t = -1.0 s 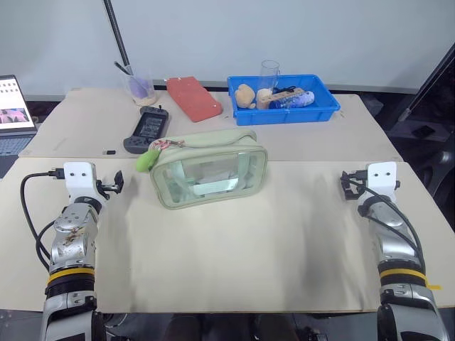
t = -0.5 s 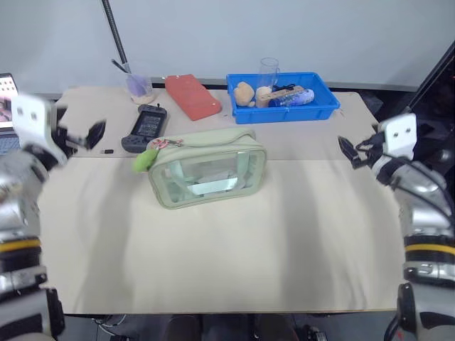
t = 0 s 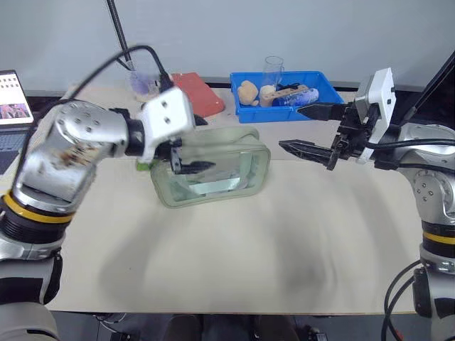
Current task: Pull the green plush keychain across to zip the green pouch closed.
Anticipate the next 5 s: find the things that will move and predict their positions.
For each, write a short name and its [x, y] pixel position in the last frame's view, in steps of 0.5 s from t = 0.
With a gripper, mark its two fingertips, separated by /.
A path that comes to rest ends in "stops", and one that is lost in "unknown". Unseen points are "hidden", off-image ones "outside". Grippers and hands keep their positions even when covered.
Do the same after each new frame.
green pouch with clear window: [209, 168] [214, 166] [216, 170] [218, 173] stops
green plush keychain: [146, 161] [151, 158] hidden hidden hidden [155, 152] [152, 148] [193, 146] [198, 147] [199, 144] [195, 141]
left gripper: [215, 164]/[208, 124] [213, 156]/[210, 148] [221, 168]/[220, 146] [229, 180]/[229, 145] [223, 173]/[221, 129] [164, 173]/[148, 145] [152, 151]/[149, 146] [192, 149]/[188, 139] [176, 164]/[164, 129] [174, 169]/[165, 157] [173, 168]/[164, 160]
right gripper: [279, 143]/[296, 110] [274, 149]/[291, 113] [273, 158]/[286, 133] [273, 166]/[280, 153] [272, 174]/[275, 169] [271, 174]/[274, 169] [272, 175]/[274, 170] [272, 174]/[275, 169] [272, 174]/[275, 169] [272, 173]/[274, 169] [255, 143]/[268, 107]

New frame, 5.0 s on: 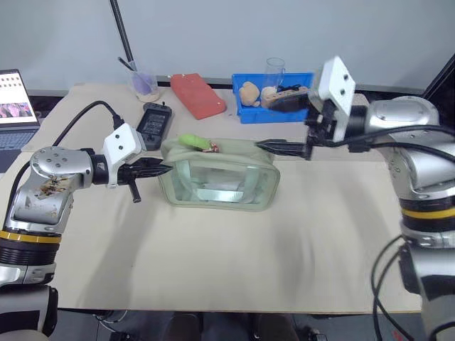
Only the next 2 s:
green plush keychain: [195, 141] [198, 145] [208, 136] [301, 135] hidden
right gripper: [255, 143]/[268, 107] [181, 158]/[191, 121] [197, 134]/[204, 124] [294, 126]/[304, 119] [281, 181]/[287, 174]

